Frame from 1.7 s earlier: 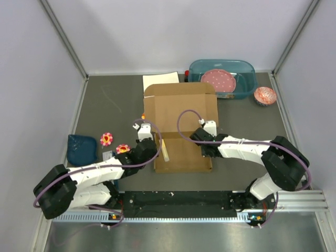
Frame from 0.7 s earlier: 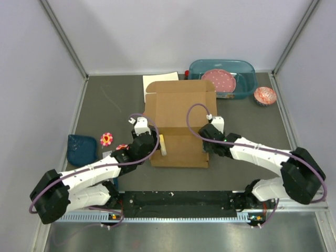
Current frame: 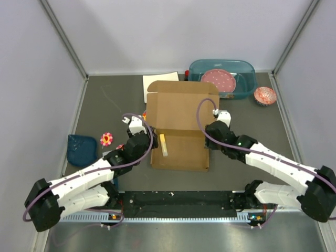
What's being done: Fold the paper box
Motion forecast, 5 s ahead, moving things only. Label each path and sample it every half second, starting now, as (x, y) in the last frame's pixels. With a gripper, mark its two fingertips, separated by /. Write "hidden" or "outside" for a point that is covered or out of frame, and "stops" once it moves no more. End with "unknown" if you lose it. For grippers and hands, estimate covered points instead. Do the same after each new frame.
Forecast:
robot's left gripper: (145, 135)/(156, 134) (129, 118)/(143, 115) (124, 106)/(137, 101) (125, 105)/(136, 100) (129, 105)/(139, 101) (130, 102)/(140, 98) (138, 105)/(147, 102) (146, 105)/(151, 104) (155, 111)/(155, 111) (154, 115)/(154, 115) (150, 112)/(150, 112)
robot's right gripper: (206, 140)/(216, 140) (226, 112)/(238, 115) (216, 107)/(228, 110) (212, 105)/(223, 107) (212, 106)/(216, 106) (215, 105)/(215, 105) (214, 105)/(214, 105) (212, 107)/(212, 107) (214, 109)/(214, 109) (213, 119)/(219, 119) (212, 112)/(223, 111)

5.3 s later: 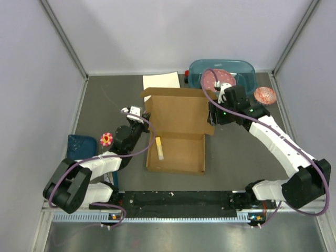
brown cardboard box: (178, 130) (178, 131) (178, 131) (178, 131) (178, 131) (183, 131) (183, 132) (183, 132) (183, 132) (184, 133) (185, 137)
yellow highlighter: (160, 149) (160, 149) (160, 149) (160, 149) (161, 150) (165, 149) stops
robot's left gripper: (149, 113)/(149, 113) (149, 113)/(149, 113) (150, 113)/(150, 113) (150, 113)/(150, 113) (150, 114)/(150, 114) (139, 108)/(152, 111) (142, 109)/(153, 112) (148, 117)/(156, 119) (151, 116)/(155, 116) (155, 116)/(155, 116) (157, 120)/(157, 120)
robot's right gripper: (209, 120)/(219, 118) (209, 118)/(219, 116) (209, 113)/(216, 112) (209, 117)/(210, 117) (209, 117)/(209, 117) (213, 119)/(213, 119) (214, 119)/(214, 119) stops

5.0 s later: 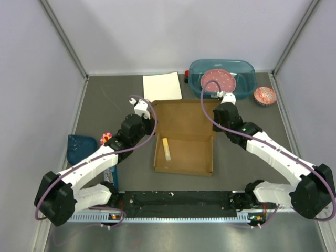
brown cardboard box: (185, 137) (184, 142) (185, 145) (185, 146) (186, 148) (188, 150) (190, 152) (192, 155) (193, 156) (193, 158) (194, 159)
yellow highlighter: (166, 149) (166, 150) (166, 152) (167, 153) (168, 154) (169, 155) (170, 157) (172, 158) stops
robot's left gripper: (157, 121)/(157, 121) (157, 125)/(157, 125) (155, 130)/(155, 130) (156, 132)/(156, 132) (158, 133)/(158, 133) (159, 137)/(159, 137) (160, 141)/(160, 141) (162, 144)/(162, 144) (163, 144)/(163, 144) (163, 145)/(163, 145) (163, 151)/(163, 151)
robot's right gripper: (214, 122)/(214, 122) (214, 126)/(214, 126) (214, 129)/(214, 129) (214, 129)/(214, 129) (215, 131)/(215, 131) (216, 133)/(216, 133) (217, 134)/(217, 134) (215, 152)/(222, 153) (220, 148)/(228, 149) (236, 138)/(244, 138) (215, 122)/(224, 121)

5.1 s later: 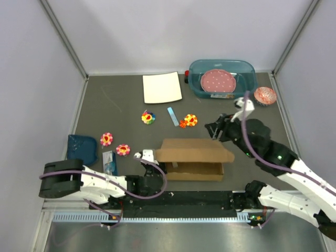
brown cardboard box: (194, 160) (195, 160) (194, 161) (193, 164) (192, 165) (193, 164) (193, 165) stops
robot's left gripper: (163, 154)/(163, 154) (156, 163)/(166, 164) (144, 166)/(156, 167) (133, 163)/(145, 165) (137, 160)/(151, 160) (148, 156)/(165, 157) (160, 160)/(175, 163) (164, 165)/(176, 167) stops
robot's right gripper: (206, 124)/(216, 122) (201, 142)/(209, 140) (201, 141)/(209, 139) (202, 157)/(209, 156) (202, 160)/(209, 159) (203, 158)/(211, 157) (203, 158)/(212, 157) (202, 158)/(211, 156) (207, 153)/(220, 152) (209, 160)/(227, 160) (206, 164)/(222, 166)

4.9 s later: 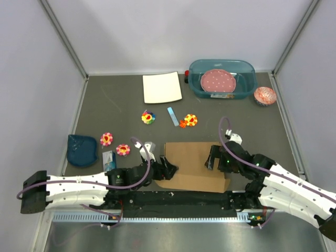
brown cardboard box: (194, 167) (191, 164) (186, 158) (182, 155) (182, 157) (178, 158) (174, 158) stops
robot's left gripper: (165, 166)/(177, 167) (165, 165)/(177, 165) (158, 152)/(172, 152) (154, 151)/(168, 151) (156, 156)/(167, 156) (152, 156)/(166, 156) (141, 148)/(157, 147) (141, 139)/(153, 138) (154, 156)/(164, 156) (145, 150)/(159, 149) (140, 157)/(154, 155)
robot's right gripper: (206, 164)/(223, 166) (204, 164)/(221, 167) (198, 156)/(213, 161) (196, 150)/(211, 155) (195, 151)/(210, 156) (196, 152)/(211, 156) (202, 147)/(219, 149) (194, 151)/(196, 151) (194, 159)/(196, 159) (194, 147)/(206, 147) (198, 158)/(211, 159)

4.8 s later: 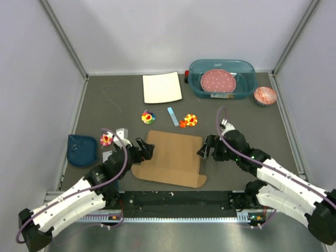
brown cardboard box: (171, 160) (175, 156) (180, 152) (182, 151) (183, 150) (182, 150) (180, 151) stops
robot's left gripper: (138, 148)/(153, 145) (145, 156)/(156, 154) (155, 154)/(164, 152) (149, 154)/(162, 152) (157, 151)/(165, 150) (154, 149)/(163, 148) (146, 148)/(160, 146) (136, 150)/(147, 147) (145, 150)/(145, 150) (150, 151)/(150, 151) (151, 152)/(151, 152)
robot's right gripper: (198, 152)/(212, 153) (196, 156)/(208, 157) (204, 144)/(212, 147) (205, 145)/(213, 147) (206, 148)/(210, 149) (205, 149)/(208, 150) (204, 150)/(215, 153) (213, 156)/(218, 157) (211, 155)/(212, 156) (209, 156)/(209, 156) (208, 158)/(208, 158)

